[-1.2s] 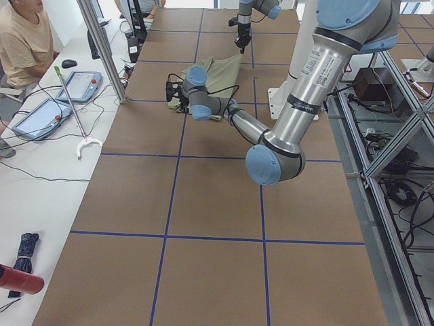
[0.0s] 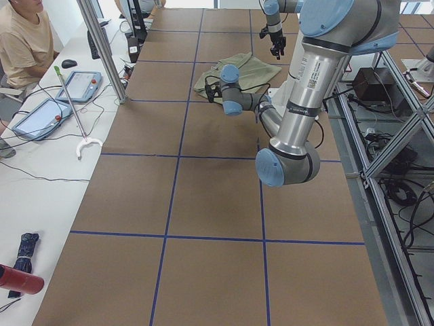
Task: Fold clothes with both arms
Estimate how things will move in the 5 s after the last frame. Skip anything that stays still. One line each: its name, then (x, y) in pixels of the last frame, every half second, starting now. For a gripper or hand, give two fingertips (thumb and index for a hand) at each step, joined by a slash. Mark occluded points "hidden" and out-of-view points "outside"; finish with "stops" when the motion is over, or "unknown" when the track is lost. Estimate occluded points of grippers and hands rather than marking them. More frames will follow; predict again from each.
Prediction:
olive green shirt: (238, 77) (238, 77) (238, 77) (238, 77) (238, 77) (234, 80) (230, 84) (223, 88) (213, 94) (202, 99) (201, 100)
robot's left gripper: (225, 106)/(222, 96) (233, 113)/(230, 104) (234, 115)/(231, 106) (234, 114)/(231, 106) (234, 113)/(231, 107) (231, 112)/(231, 110) (219, 114)/(219, 114) (198, 122)/(198, 122) (162, 117)/(162, 117) (152, 117)/(152, 116) (150, 117)/(150, 116)
robot's right gripper: (279, 60)/(282, 57) (249, 57)/(258, 52) (231, 57)/(240, 53) (229, 56)/(238, 53) (229, 56)/(238, 53) (229, 56)/(238, 53) (229, 57)/(238, 54) (228, 57)/(238, 54) (226, 56)/(235, 53) (221, 59)/(231, 57) (219, 64)/(228, 62)

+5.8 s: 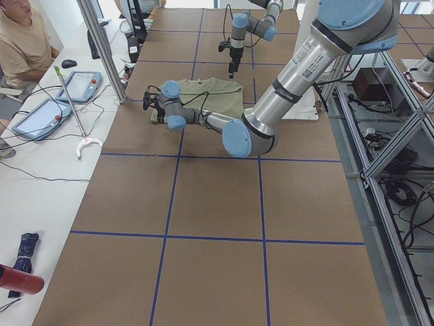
robot's left gripper: (161, 122)/(162, 114) (167, 124)/(168, 115) (170, 128)/(170, 119) (172, 132)/(172, 122) (172, 131)/(172, 122) (172, 131)/(172, 122) (173, 130)/(172, 121) (174, 127)/(173, 117) stops
robot's right gripper: (234, 80)/(237, 73) (239, 85)/(235, 76) (240, 88)/(236, 82) (242, 90)/(238, 85) (243, 91)/(238, 86) (241, 89)/(240, 89) (236, 83)/(236, 83) (242, 81)/(242, 81) (243, 78)/(243, 78) (240, 78)/(236, 69) (235, 82)/(230, 72)

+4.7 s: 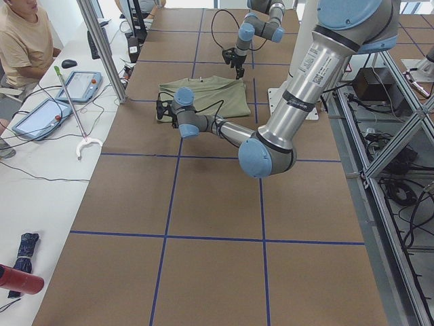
robot's right gripper: (237, 80)/(232, 69) (234, 83)/(229, 73) (233, 86)/(229, 78) (232, 83)/(232, 82) (231, 79)/(231, 79) (236, 79)/(235, 79) (236, 80)/(235, 75) (234, 79)/(238, 70) (231, 81)/(240, 76) (231, 81)/(240, 76) (234, 84)/(244, 80)

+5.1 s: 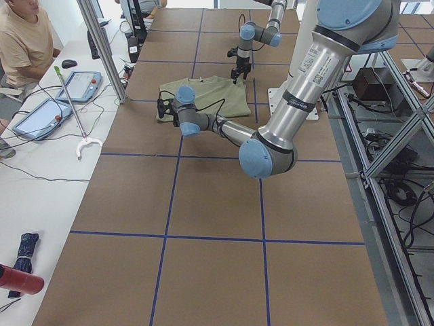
seated person's hand: outside outside (49, 44)/(53, 47) (47, 33)/(50, 33) (44, 22)/(48, 18) (43, 21)/(47, 16) (43, 22)/(48, 18) (44, 24)/(48, 21) (44, 27)/(48, 25) (44, 29)/(48, 27) (40, 23)/(43, 20)
robot's left gripper: (175, 124)/(174, 114) (175, 124)/(174, 115) (175, 124)/(174, 115) (175, 124)/(175, 114) (190, 113)/(189, 103) (218, 112)/(215, 102) (234, 117)/(230, 106) (244, 118)/(241, 108) (252, 118)/(249, 109) (253, 118)/(251, 112) (253, 114)/(253, 113)
robot's right gripper: (235, 85)/(244, 80) (234, 85)/(242, 81) (235, 85)/(239, 82) (237, 83)/(238, 83) (241, 82)/(242, 82) (247, 82)/(248, 82) stops

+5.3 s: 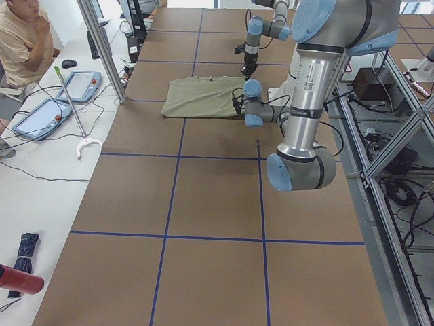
olive green shirt: (207, 97) (203, 96) (197, 96) (191, 97) (188, 97) (187, 97) stops
robot's left gripper: (254, 105)/(254, 105) (232, 89)/(232, 88) (203, 90)/(203, 90) (184, 94)/(184, 94) (169, 105)/(169, 105) (157, 116)/(156, 108) (158, 124)/(159, 114) (145, 154)/(152, 145) (127, 185)/(138, 173) (137, 198)/(150, 180) (161, 205)/(173, 184)
robot's right gripper: (247, 80)/(247, 80) (232, 69)/(233, 69) (205, 65)/(206, 65) (186, 73)/(187, 73) (177, 78)/(178, 78) (165, 73)/(169, 70) (164, 52)/(170, 46) (180, 32)/(182, 26) (191, 19)/(193, 14) (200, 15)/(201, 10) (206, 13)/(206, 8)

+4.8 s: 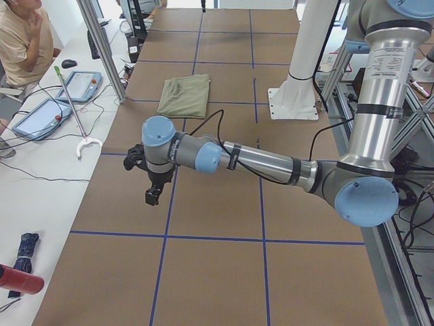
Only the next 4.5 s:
seated person's hand: (32, 16)/(36, 12) (33, 17)/(37, 12) (34, 17)/(37, 12) (35, 17)/(38, 12) (35, 17)/(39, 12) (36, 18)/(41, 14) (40, 24)/(45, 20) (44, 29)/(49, 27) (40, 26)/(45, 22) (33, 19)/(39, 15)
robot's left gripper: (155, 202)/(168, 182) (170, 210)/(180, 188) (174, 215)/(183, 193) (177, 214)/(186, 191) (183, 216)/(192, 194) (186, 217)/(194, 194) (193, 224)/(199, 200) (199, 228)/(203, 204) (197, 226)/(202, 203) (195, 224)/(201, 201)

